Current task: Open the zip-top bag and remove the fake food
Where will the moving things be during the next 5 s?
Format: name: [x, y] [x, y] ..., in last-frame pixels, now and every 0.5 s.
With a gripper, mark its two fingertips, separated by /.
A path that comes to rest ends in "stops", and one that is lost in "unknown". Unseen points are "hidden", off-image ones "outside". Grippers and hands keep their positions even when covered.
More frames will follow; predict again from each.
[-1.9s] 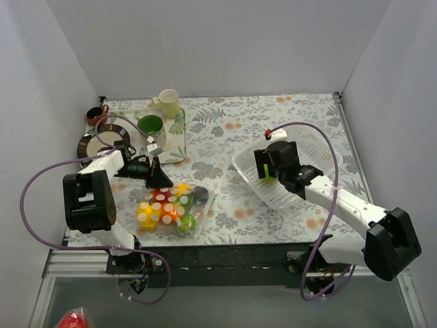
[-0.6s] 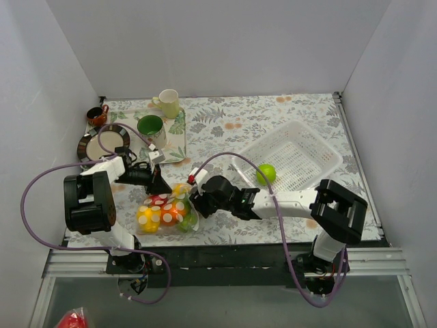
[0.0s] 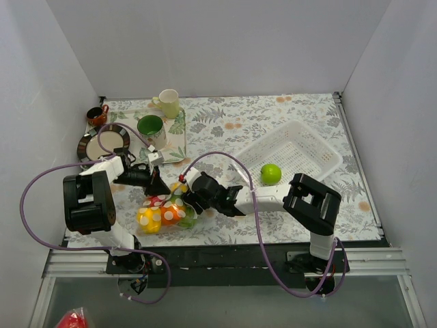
clear polka-dot zip-top bag: [169, 208] [171, 211] [173, 213] [175, 213] [175, 213] [173, 213] [163, 215] [157, 217] [157, 217] [163, 220] [168, 221]
bumpy green fruit: [188, 217] [191, 213] [194, 213] [195, 216] [196, 216] [196, 216] [188, 222] hidden [190, 216] [223, 189] [255, 162]
green and orange mango: [181, 203] [181, 202] [182, 203] [182, 204] [182, 204] [181, 205] [176, 213] [172, 217] [172, 219] [177, 224] [181, 228]
dark purple fruit: hidden hidden [196, 193] [196, 192] [196, 191] [196, 192] hidden hidden hidden hidden [194, 206]
round orange: [172, 213] [175, 215] [176, 217] [176, 218] [176, 218] [176, 218] [166, 221] [162, 222] stops
yellow lemon: [179, 190] [178, 192] [179, 195] [180, 195] [180, 195] [179, 195] [176, 200] [172, 202] [173, 203] stops
yellow bell pepper: [149, 219] [154, 224] [155, 227] [153, 228] [153, 228] [153, 227] [144, 225] [139, 223] [138, 224] [140, 226] [141, 228]
robot's right gripper: [192, 203]/[204, 189] [190, 193]/[202, 181] [194, 196]/[202, 187] [211, 196]/[211, 196] [212, 213]/[212, 212] [201, 218]/[203, 213] [187, 235]/[189, 214] [179, 235]/[183, 215] [179, 228]/[182, 217] [205, 213]/[212, 199] [260, 165]/[282, 160]

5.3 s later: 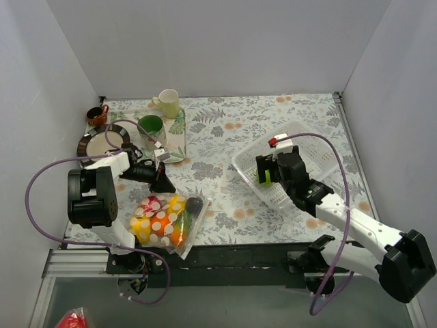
clear polka-dot zip-top bag: [168, 221] [168, 221] [166, 221] [159, 220] [154, 221] [150, 225] [151, 225] [154, 223] [167, 214] [183, 203] [184, 202]
green and orange mango: [181, 228] [181, 228] [181, 228] [178, 229] [171, 233] [164, 240] [164, 238] [167, 235] [181, 222] [199, 209] [198, 210]
dark purple fruit: [194, 206] [194, 206] [193, 206] hidden hidden hidden hidden hidden [186, 192] [201, 182] [205, 183]
round orange: [162, 223] [162, 223] [162, 223] [159, 223] [154, 224] [149, 227] [149, 226] [151, 224] [164, 217] [181, 206] [182, 206]
yellow lemon: [176, 204] [176, 204] [176, 204] [171, 204] [166, 208] [162, 214] [162, 210] [163, 205] [169, 196] [184, 185] [186, 185]
yellow bell pepper: [141, 228] [141, 228] [141, 228] [139, 227] [135, 227] [132, 229] [133, 230] [136, 231] [146, 230] [164, 219] [163, 216]
red apple: [151, 206] [151, 206] [151, 206] [147, 206] [142, 207] [138, 210] [138, 209] [139, 209] [146, 206] [163, 196] [168, 192]
robot's left gripper: [176, 190]/[176, 191] [176, 191]/[176, 191] [174, 191]/[175, 192] [174, 192]/[174, 192] [174, 192]/[174, 193] [175, 192]/[175, 192] [183, 189]/[183, 190] [180, 151]/[183, 154] [141, 172]/[144, 173] [153, 190]/[155, 192] [158, 200]/[160, 202]
robot's right gripper: [260, 167]/[282, 160] [227, 196]/[229, 195] [204, 219]/[204, 219] [181, 222]/[187, 207] [175, 222]/[181, 206] [181, 240]/[182, 224] [182, 235]/[184, 218] [181, 225]/[184, 216] [200, 191]/[204, 187] [216, 184]/[223, 180] [211, 194]/[220, 187]

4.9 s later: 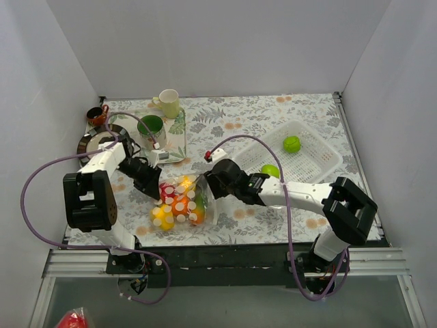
white plastic basket: [287, 163] [287, 163] [287, 163] [287, 163] [287, 163] [287, 163] [287, 163] [287, 163] [287, 163] [287, 163] [301, 153]
smooth green apple: [269, 174] [269, 174] [269, 174] [269, 174] [269, 174] [269, 174] [269, 174] [269, 174] [269, 174] [269, 174] [278, 167]
green and orange mango: [198, 210] [198, 210] [198, 217] [195, 222] [194, 223] [195, 224] [196, 225] [197, 225] [203, 219] [212, 208] hidden
dark purple fruit: [206, 183] [205, 184] hidden hidden hidden hidden hidden hidden hidden hidden [216, 194]
yellow lemon: [186, 184] [188, 185] [196, 189] stops
yellow bell pepper: [163, 217] [163, 215] [164, 210] [164, 209] [164, 208] [164, 208] [164, 208] [165, 209] stops
red apple: [167, 192] [169, 192] [178, 189] stops
robot's left gripper: [157, 197]/[160, 199] [160, 201]/[161, 202] [168, 198]/[169, 199] stops
robot's right gripper: [211, 189]/[221, 183] [210, 206]/[219, 197] [198, 218]/[203, 203] [197, 230]/[198, 216] [197, 232]/[198, 218] [207, 243]/[209, 222] [209, 241]/[212, 220] [204, 232]/[207, 211] [205, 230]/[208, 217] [215, 218]/[221, 204] [258, 185]/[272, 179]

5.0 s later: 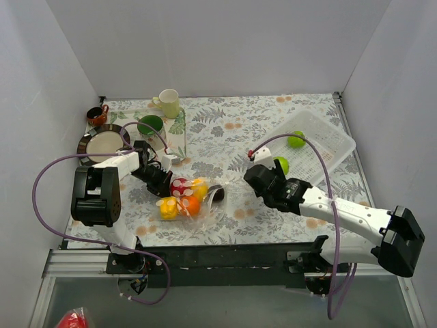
clear polka-dot zip-top bag: [191, 204] [191, 204] [191, 204] [192, 204] [192, 204] [191, 204] [186, 204] [182, 202] [184, 203] [191, 204] [196, 205]
white plastic basket: [302, 152] [309, 146] [304, 151] [297, 155] [283, 163] stops
smooth green apple: [279, 166] [298, 137] [296, 136] [290, 145] hidden hidden [257, 182] [257, 182] [257, 182] [257, 182] hidden
bumpy green fruit: [296, 139] [309, 129] [302, 129] [294, 132] hidden [268, 153] stops
green and orange mango: hidden hidden hidden [305, 160] hidden [290, 174] stops
dark purple fruit: [216, 194] [216, 195] [215, 199] [214, 204] [213, 204] [213, 204] hidden hidden hidden hidden hidden
round orange: [189, 206] [189, 206] [190, 206] [190, 206] [190, 206] [190, 206] [190, 206] [189, 206] [191, 206] [192, 206] [203, 205]
yellow lemon: [198, 189] [198, 189] [199, 189] [199, 189] [199, 189] [199, 189] [199, 189] [197, 189] [199, 188] [200, 187] [209, 187]
yellow bell pepper: [168, 208] [168, 208] [169, 208] [169, 208] [169, 208] [169, 208] [169, 208] [169, 208] [169, 208] [169, 208] [181, 207]
robot's left gripper: [170, 199]/[170, 199] [170, 199]/[170, 199] [170, 199]/[170, 200] [170, 199]/[170, 200] [170, 199]/[170, 200] [170, 199]/[170, 200] [169, 199]/[170, 200] [169, 199]/[170, 200] [169, 199]/[170, 200] [170, 199]/[170, 200] [180, 171]/[180, 172]
robot's right gripper: [261, 183]/[276, 177] [279, 159]/[295, 158] [272, 151]/[295, 149] [268, 166]/[273, 165] [258, 170]/[280, 166] [223, 194]/[223, 194] [209, 210]/[216, 201] [205, 215]/[216, 198] [207, 210]/[216, 197] [249, 164]/[266, 159] [267, 172]/[291, 169]

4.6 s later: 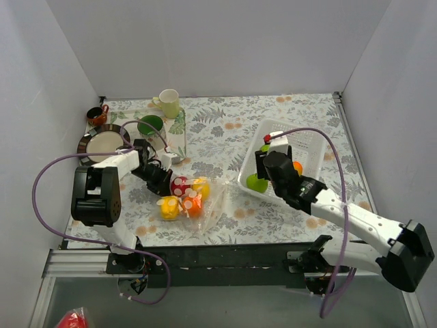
clear polka-dot zip-top bag: [193, 204] [197, 205] [197, 205] [189, 204] [184, 204] [184, 203] [192, 204] [194, 204] [193, 204] [187, 204] [183, 201]
smooth green apple: [257, 182] hidden hidden [263, 167] stops
round orange: [193, 206] [205, 205] [211, 206] [207, 207] [206, 207] hidden [273, 151] [274, 185] hidden [256, 183] [256, 183]
yellow lemon: [201, 187] [210, 187] [213, 188] [207, 189] [206, 189] hidden [205, 191] [205, 191] [205, 191] [204, 191] [202, 189]
yellow bell pepper: [169, 208] [183, 207] [190, 207] [187, 209] stops
red apple: [180, 187] [189, 186] [192, 185] [186, 184] stops
robot's left gripper: [170, 197]/[171, 198] [180, 175]/[180, 176] [172, 195]/[173, 195] stops
robot's right gripper: [260, 163]/[277, 159] [265, 171]/[289, 168] [239, 199]/[252, 190] [220, 212]/[233, 199] [201, 217]/[215, 199] [202, 215]/[212, 202] [236, 168]/[255, 159] [274, 164]/[298, 161] [238, 192]/[238, 192] [214, 208]/[214, 208] [198, 201]/[214, 185]

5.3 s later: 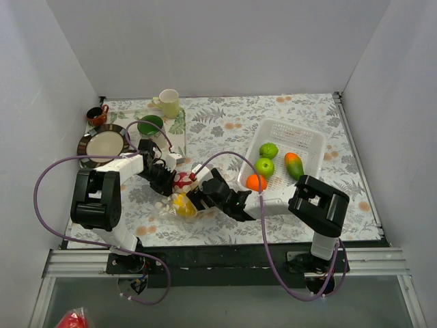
clear polka-dot zip-top bag: [182, 197] [184, 197] [194, 201] [195, 201] [194, 201] [185, 201] [180, 201] [176, 200] [177, 201] [193, 200] [200, 200]
white plastic basket: [283, 163] [283, 163] [283, 163] [283, 163] [283, 163] [283, 163] [283, 163] [283, 163] [283, 163] [283, 163] [297, 155]
smooth green apple: [264, 167] [264, 167] hidden [264, 167] [264, 167] [264, 167] [264, 167] [264, 167] [264, 167] [264, 167] [279, 159]
bumpy green fruit: [268, 151] [268, 151] [268, 151] [268, 151] [268, 151] [268, 151] [268, 151] [268, 151] [268, 151] [268, 151] [283, 143]
green and orange mango: [294, 167] [294, 167] [294, 167] [295, 167] [293, 167] [294, 167] [294, 167] [294, 167] [294, 167] [294, 167] [304, 159]
dark purple fruit: hidden [290, 197] hidden hidden [290, 197] [290, 197] hidden hidden [290, 197] [290, 197] [305, 186]
round orange: [256, 183] [256, 183] [256, 183] [256, 183] [257, 183] [256, 183] [256, 183] [256, 183] [256, 183] [256, 183] [272, 174]
yellow lemon: [199, 186] [201, 186] [252, 171] hidden [280, 182] [282, 181] [282, 181] [282, 181] [282, 181] [282, 181] [294, 172]
yellow bell pepper: [184, 205] [184, 204] [188, 206] [188, 206] [188, 206] [187, 207] [182, 205] [179, 203] [182, 204] [213, 202] [251, 181]
robot's right gripper: [195, 198]/[211, 183] [198, 196]/[207, 186] [242, 183]/[256, 176] [262, 177]/[286, 171] [233, 193]/[233, 193] [208, 203]/[210, 201] [185, 219]/[196, 200] [181, 215]/[193, 197] [189, 211]/[193, 204] [219, 211]/[225, 203] [252, 192]/[263, 188]

